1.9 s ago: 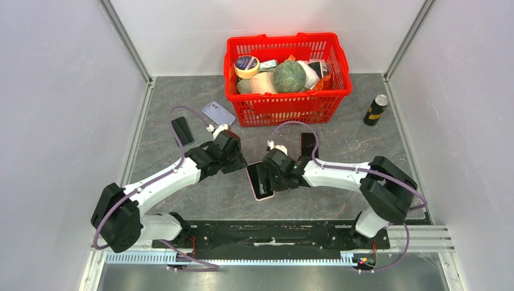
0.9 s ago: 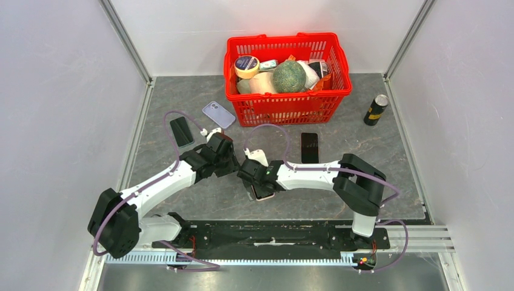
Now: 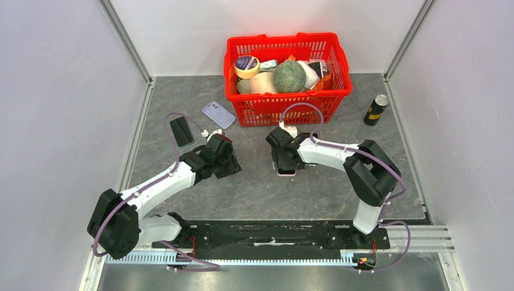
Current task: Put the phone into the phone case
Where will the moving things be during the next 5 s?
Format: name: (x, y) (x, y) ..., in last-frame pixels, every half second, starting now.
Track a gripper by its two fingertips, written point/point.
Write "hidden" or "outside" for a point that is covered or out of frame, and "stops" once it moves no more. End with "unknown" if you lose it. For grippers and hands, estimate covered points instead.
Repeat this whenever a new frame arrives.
lavender phone case: (218, 115) (218, 115) (218, 115) (218, 115) (218, 115) (219, 115) (222, 120) (240, 156) (248, 170) stops
robot's left gripper: (232, 172)/(240, 169) (232, 172)/(240, 169) (228, 168)/(237, 164) (197, 144)/(208, 134) (205, 125)/(213, 118) (210, 121)/(214, 117) (213, 121)/(213, 121) (229, 154)/(229, 154) (236, 169)/(242, 168) (210, 153)/(226, 145) (177, 137)/(193, 128)
robot's right gripper: (279, 168)/(296, 167) (280, 161)/(300, 159) (282, 155)/(303, 155) (288, 164)/(308, 164) stops

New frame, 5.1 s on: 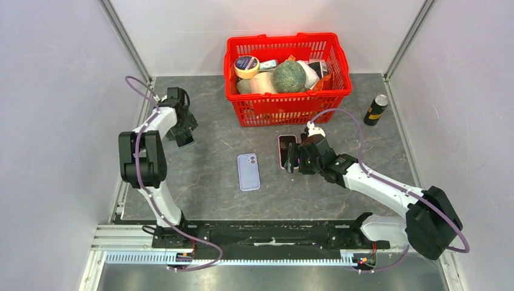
black phone: (182, 131) (182, 131) (182, 131) (183, 133) (198, 149) (215, 168) (220, 177) (220, 183) (220, 188) (220, 189) (227, 185)
robot's left gripper: (175, 138)/(191, 129) (176, 139)/(193, 132) (177, 140)/(193, 133) (179, 140)/(193, 133) (193, 157)/(207, 149) (215, 176)/(229, 168) (218, 188)/(231, 179) (218, 193)/(231, 184) (216, 196)/(229, 188) (216, 198)/(229, 189) (220, 196)/(234, 187)
robot's right gripper: (286, 166)/(306, 166) (286, 166)/(305, 166) (285, 166)/(305, 166) (285, 166)/(305, 166) (284, 167)/(304, 167) (278, 175)/(297, 175) (251, 157)/(265, 158) (227, 174)/(240, 173) (224, 182)/(233, 181) (220, 182)/(223, 182) (227, 180)/(227, 180)

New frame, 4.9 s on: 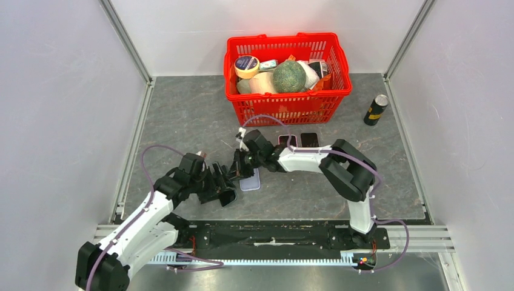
lavender phone case: (249, 172) (249, 172) (249, 172) (250, 173) (251, 175) (251, 178) (253, 180) (257, 182) (261, 184) stops
black phone: (224, 187) (249, 166) (251, 167) (253, 169) (252, 172) (251, 175) (250, 178) (255, 181) (260, 183) stops
robot's left gripper: (220, 196)/(235, 187) (229, 173)/(238, 168) (232, 169)/(232, 169) (241, 172)/(241, 172) (241, 175)/(241, 175) (242, 176)/(242, 176) (239, 175)/(239, 175) (241, 182)/(241, 182) (246, 187)/(246, 187) (249, 189)/(249, 189) (251, 188)/(251, 188)
robot's right gripper: (227, 179)/(227, 179) (252, 161)/(252, 161) (256, 161)/(256, 161) (256, 163)/(256, 163) (254, 168)/(254, 168) (252, 174)/(252, 174) (253, 175)/(257, 175) (256, 180)/(267, 180) (263, 179)/(277, 178) (272, 198)/(278, 198) (273, 198)/(273, 198)

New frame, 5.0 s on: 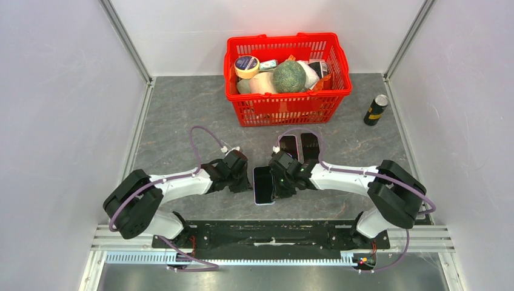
black phone: (263, 185) (263, 185) (263, 185) (264, 185) (264, 184) (266, 185) (272, 191) (272, 191) (271, 191) (264, 194) (262, 195)
robot's left gripper: (252, 188)/(252, 188) (252, 187)/(252, 187) (249, 185)/(249, 185) (252, 178)/(252, 178) (255, 175)/(255, 175) (263, 172)/(263, 172) (275, 178)/(277, 178) (265, 174)/(270, 173) (247, 191)/(253, 190) (244, 193)/(251, 191) (240, 195)/(246, 194)
robot's right gripper: (273, 198)/(273, 198) (273, 200)/(273, 200) (262, 198)/(262, 198) (270, 197)/(282, 195) (262, 200)/(274, 197) (250, 204)/(264, 201) (271, 189)/(288, 185) (283, 182)/(300, 181) (275, 186)/(290, 186) (269, 197)/(283, 195) (278, 196)/(283, 196)

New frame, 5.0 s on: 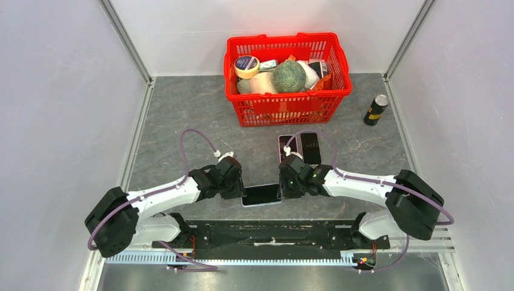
robot's left gripper: (240, 195)/(246, 194) (240, 196)/(245, 195) (241, 196)/(246, 195) (242, 196)/(246, 195) (241, 196)/(245, 195) (246, 200)/(251, 200) (258, 209)/(261, 209) (241, 194)/(243, 194) (239, 193)/(243, 193) (246, 199)/(251, 198) (249, 201)/(254, 201)
robot's right gripper: (278, 196)/(283, 196) (280, 197)/(281, 197) (280, 198)/(280, 198) (280, 199)/(281, 199) (270, 194)/(270, 194) (276, 176)/(280, 176) (272, 179)/(276, 178) (275, 189)/(278, 188) (274, 194)/(281, 193) (268, 206)/(276, 204) (268, 208)/(273, 207)

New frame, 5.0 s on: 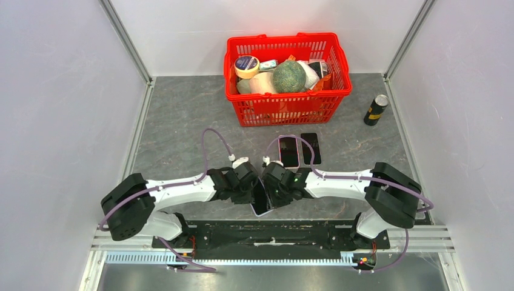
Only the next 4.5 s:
lavender phone case: (259, 195) (259, 195) (260, 195) (262, 195) (268, 196) stops
black phone: (259, 195) (259, 195) (260, 195) (262, 195) (268, 196) stops
robot's left gripper: (249, 201)/(254, 201) (249, 202)/(253, 201) (251, 200)/(253, 200) (253, 200)/(255, 200) (259, 197)/(260, 197) (255, 193)/(274, 195) (259, 197)/(279, 201) stops
robot's right gripper: (268, 208)/(273, 207) (270, 208)/(274, 207) (271, 208)/(274, 207) (272, 210)/(275, 209) (278, 210)/(282, 210) (282, 186)/(298, 187) (287, 183)/(307, 185) (290, 186)/(310, 188) stops

